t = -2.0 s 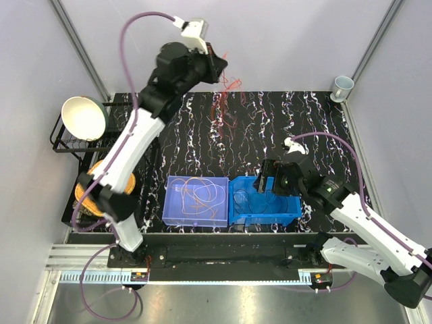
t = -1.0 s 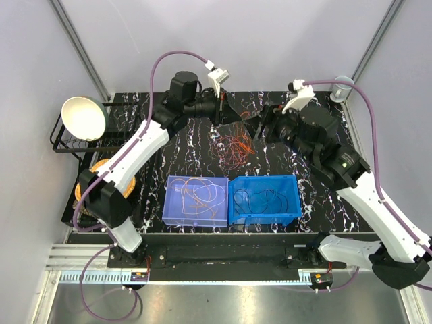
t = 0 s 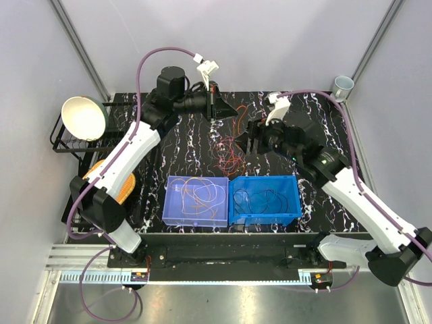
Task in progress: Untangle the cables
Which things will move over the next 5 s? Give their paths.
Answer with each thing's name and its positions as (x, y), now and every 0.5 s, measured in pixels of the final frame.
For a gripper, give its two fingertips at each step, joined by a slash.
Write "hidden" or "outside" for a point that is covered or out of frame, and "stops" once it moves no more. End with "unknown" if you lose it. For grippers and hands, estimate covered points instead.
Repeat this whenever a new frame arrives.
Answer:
orange cable: (234, 146) (235, 146) (235, 146) (237, 144) (242, 142) (247, 140) (247, 140) (245, 140) (259, 137) (297, 124) (332, 124)
thin pink cable: (225, 153) (226, 153) (226, 153) (227, 152) (230, 151) (232, 150) (232, 150) (230, 148) (222, 136) (250, 134) (266, 133)
robot's left gripper: (238, 112)/(238, 112) (239, 111)/(239, 111) (239, 111)/(239, 111) (233, 111)/(241, 114) (202, 112)/(214, 116) (216, 132)/(226, 141) (228, 139)/(233, 143) (227, 133)/(227, 133) (189, 126)/(189, 126) (189, 134)/(189, 134) (189, 133)/(189, 133)
robot's right gripper: (235, 139)/(251, 134) (228, 137)/(242, 133) (230, 133)/(238, 131) (235, 129)/(235, 129) (248, 124)/(248, 124) (245, 126)/(245, 126) (244, 127)/(244, 127) (246, 127)/(246, 127) (263, 122)/(263, 122) (301, 101)/(301, 101) (360, 88)/(360, 88)

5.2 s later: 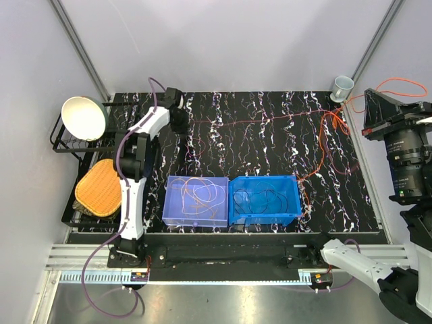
orange cable: (344, 127) (327, 123) (292, 120) (276, 119) (271, 119) (276, 117) (271, 118) (284, 120) (285, 120) (287, 117) (286, 106)
thin pink cable: (270, 134) (267, 148) (261, 152) (258, 151) (258, 151) (253, 148) (235, 133) (221, 144) (219, 146) stops
robot's left gripper: (187, 133)/(187, 133) (181, 124)/(199, 121) (199, 115)/(217, 121) (225, 118)/(239, 129) (243, 127)/(252, 137) (255, 130)/(255, 130) (199, 104)/(199, 104) (185, 130)/(185, 130) (178, 138)/(178, 138) (166, 126)/(185, 119) (161, 158)/(183, 155)
robot's right gripper: (368, 88)/(368, 88) (339, 87)/(339, 87) (293, 84)/(293, 84) (278, 86)/(278, 86) (276, 88)/(276, 88) (278, 89)/(278, 89) (286, 90)/(286, 90) (291, 90)/(291, 90) (294, 90)/(294, 90) (292, 85)/(292, 85) (291, 70)/(291, 70)

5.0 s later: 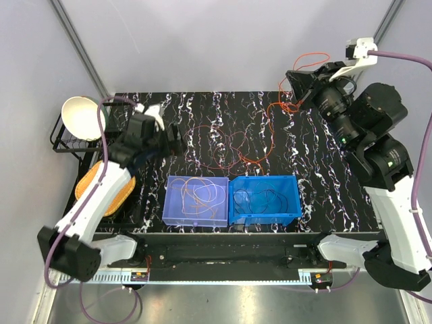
orange cable: (285, 107) (279, 110) (251, 123) (230, 135) (215, 137) (215, 114) (218, 108) (228, 96) (227, 101) (205, 117) (203, 129)
robot's left gripper: (163, 150)/(185, 147) (151, 179)/(173, 177) (147, 178)/(170, 177) (146, 178)/(168, 176) stops
robot's right gripper: (290, 71)/(290, 71) (291, 75)/(291, 75) (249, 89)/(249, 89) (225, 108)/(225, 108) (204, 131)/(204, 131) (212, 71)/(212, 71) (200, 76)/(200, 76) (217, 53)/(217, 53) (218, 65)/(218, 65) (198, 82)/(198, 82) (188, 94)/(188, 94)

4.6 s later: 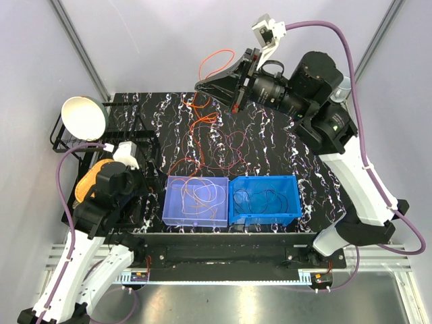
orange cable: (201, 120) (204, 131) (205, 153) (201, 158) (201, 178) (202, 193) (203, 202) (201, 204) (199, 202) stops
robot's left gripper: (143, 177)/(166, 175) (143, 177)/(166, 175) (142, 177)/(165, 175) (142, 177)/(165, 175) (142, 177)/(165, 175) (142, 177)/(165, 175) (142, 178)/(165, 175) (142, 178)/(165, 175) (142, 178)/(165, 175) (143, 178)/(166, 175) (160, 168)/(184, 167)
robot's right gripper: (196, 85)/(196, 85) (186, 97)/(186, 97) (189, 123)/(189, 123) (189, 137)/(189, 137) (191, 162)/(191, 162) (190, 181)/(190, 181) (195, 197)/(195, 197) (202, 199)/(202, 199) (201, 195)/(208, 190) (206, 181)/(216, 175) (221, 172)/(243, 164)

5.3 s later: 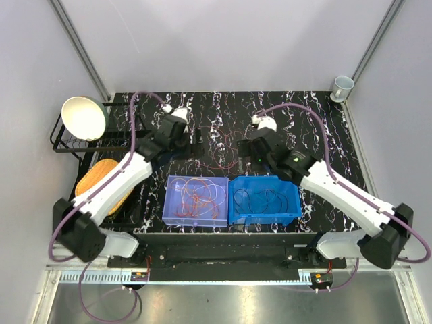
robot's left gripper: (180, 152)/(203, 151) (200, 140)/(221, 141) (208, 140)/(228, 143) (210, 142)/(228, 145) (209, 142)/(226, 144) (208, 141)/(226, 143) (209, 139)/(227, 140) (207, 143)/(224, 144) (205, 151)/(219, 151) (210, 153)/(213, 154) (213, 150)/(213, 150)
robot's right gripper: (241, 164)/(265, 160) (247, 165)/(270, 164) (245, 167)/(267, 165) (242, 170)/(265, 168) (240, 172)/(262, 170) (239, 174)/(261, 172) (238, 174)/(260, 172) (238, 174)/(259, 172) (236, 176)/(257, 174) stops

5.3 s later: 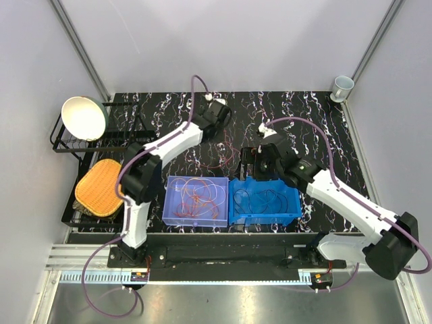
thin pink cable: (218, 149) (221, 142) (224, 141) (229, 145) (229, 148) (227, 149) (233, 143) (241, 133) (253, 143) (262, 163) (261, 183)
robot's left gripper: (215, 139)/(215, 139) (217, 123)/(217, 123) (219, 118)/(219, 118) (225, 129)/(225, 129) (224, 132)/(224, 132) (222, 133)/(222, 133) (205, 132)/(223, 147) (180, 151)/(202, 162) (161, 166)/(184, 173) (157, 177)/(181, 182) (156, 177)/(179, 181)
robot's right gripper: (236, 174)/(256, 174) (240, 163)/(262, 161) (242, 142)/(264, 135) (238, 132)/(259, 117) (230, 131)/(246, 116) (235, 127)/(235, 127) (242, 114)/(242, 114) (260, 101)/(260, 101) (274, 118)/(274, 118) (282, 139)/(282, 139) (280, 160)/(280, 160)

